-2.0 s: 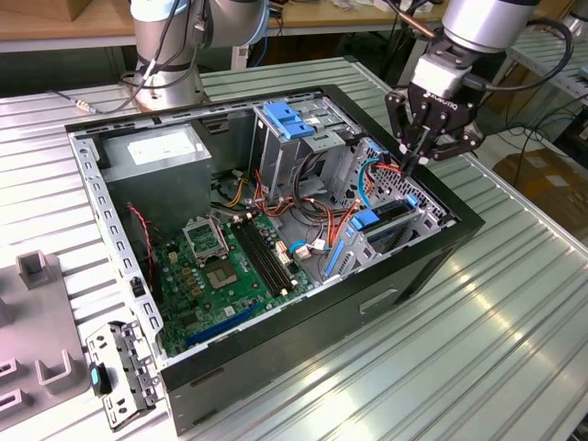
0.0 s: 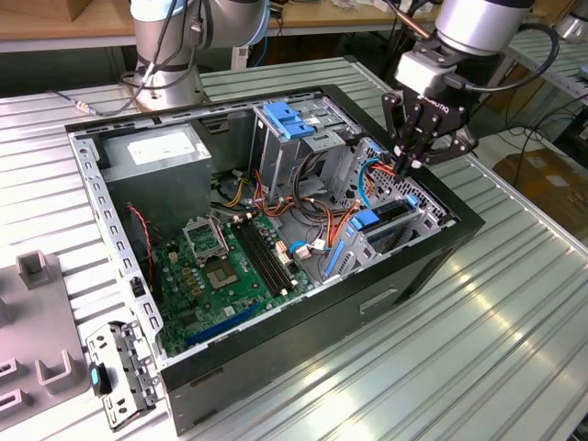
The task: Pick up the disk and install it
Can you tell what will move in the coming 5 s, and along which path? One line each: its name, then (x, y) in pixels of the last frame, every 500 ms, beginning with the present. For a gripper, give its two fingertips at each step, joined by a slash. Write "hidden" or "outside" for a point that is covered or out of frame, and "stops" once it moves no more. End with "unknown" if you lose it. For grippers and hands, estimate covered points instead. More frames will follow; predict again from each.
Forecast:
multicolored SATA power cable: (386, 171) (386, 174) (387, 176) (387, 178) (387, 178) (387, 178) (387, 178) (386, 179) (385, 181) stops
gripper: (400, 171)/(404, 173) (400, 172)/(403, 175) (404, 180)/(407, 183) (403, 182)/(407, 185) (403, 182)/(406, 185) (403, 182)/(406, 185) (403, 182)/(406, 185) (401, 184)/(405, 187) (400, 186)/(404, 189) (399, 189)/(402, 192) (398, 190)/(401, 194)

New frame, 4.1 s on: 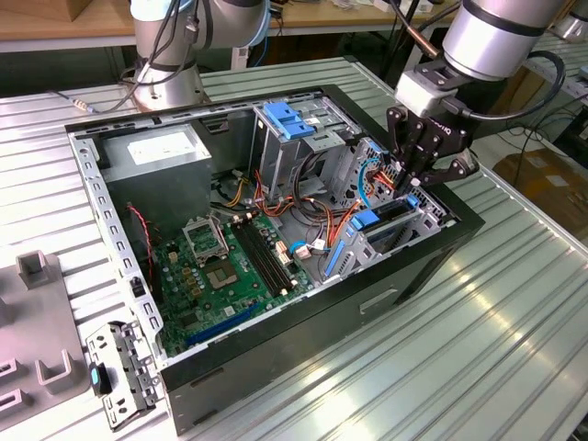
gripper: (400, 187)/(404, 190) (398, 189)/(402, 193) (397, 191)/(401, 194) (396, 193)/(400, 196) (396, 194)/(400, 197) (397, 194)/(400, 197) (396, 194)/(400, 197) (395, 197)/(398, 200) (395, 197)/(398, 200) (396, 190)/(403, 197) (398, 192)/(401, 195)

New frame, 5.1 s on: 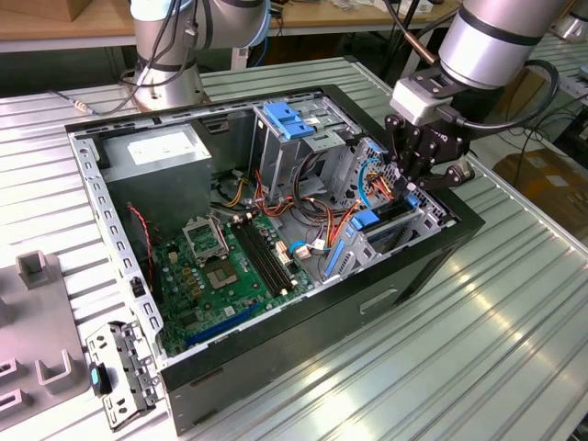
gripper: (400, 193)/(400, 193) (400, 193)/(400, 193) (400, 192)/(401, 192) (401, 192)/(401, 192) (402, 188)/(403, 188) (403, 179)/(403, 179) (404, 165)/(404, 165) (400, 153)/(400, 153) (390, 147)/(390, 148) (386, 146)/(386, 146) (386, 146)/(386, 146)

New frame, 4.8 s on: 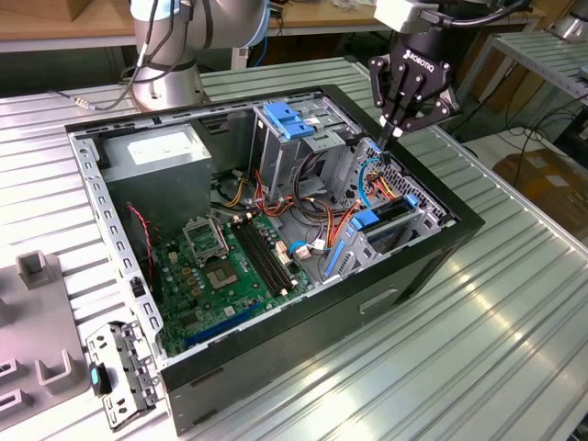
gripper: (386, 146)/(386, 146) (385, 146)/(386, 146) (385, 147)/(386, 148) (387, 152)/(387, 153) (387, 152)/(387, 153) (390, 154)/(390, 154) (386, 155)/(389, 157) (383, 156)/(391, 161) (384, 154)/(392, 159) stops

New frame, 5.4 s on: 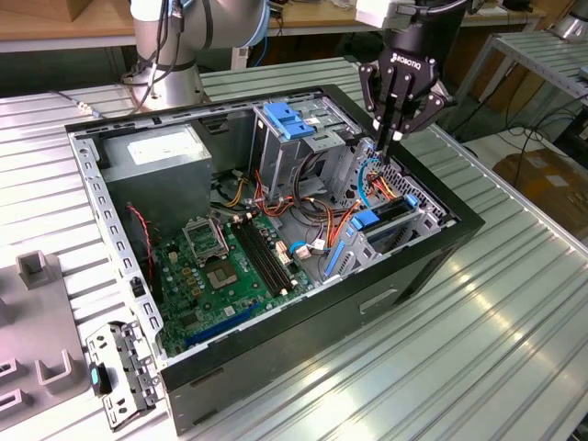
blue SATA data cable: (367, 177) (368, 177) (369, 179) (369, 180) (370, 182) (371, 183) (371, 185) (370, 186) (369, 188) stops
gripper: (381, 149)/(389, 154) (382, 153)/(390, 158) (382, 158)/(390, 162) (384, 163)/(392, 167) (391, 169)/(394, 170) (394, 174)/(398, 175) (393, 178)/(396, 180) (386, 179)/(390, 181) (380, 183)/(384, 184) (381, 186)/(384, 188) (386, 192)/(390, 194)

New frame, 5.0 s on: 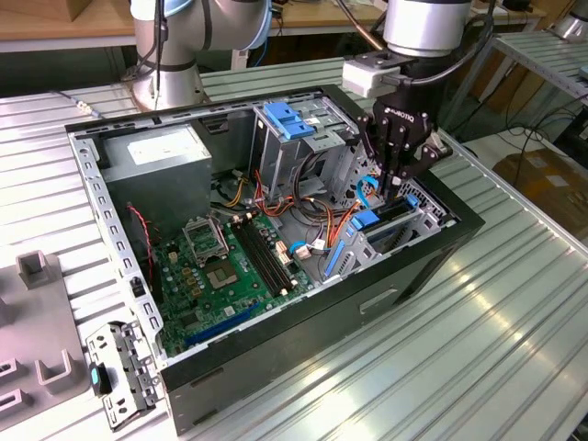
gripper: (386, 192)/(390, 194) (385, 194)/(388, 196) (384, 195)/(387, 197) (381, 193)/(385, 195) (383, 196)/(387, 198) (385, 197)/(388, 200) (384, 198)/(387, 200) (384, 198)/(387, 201) stops

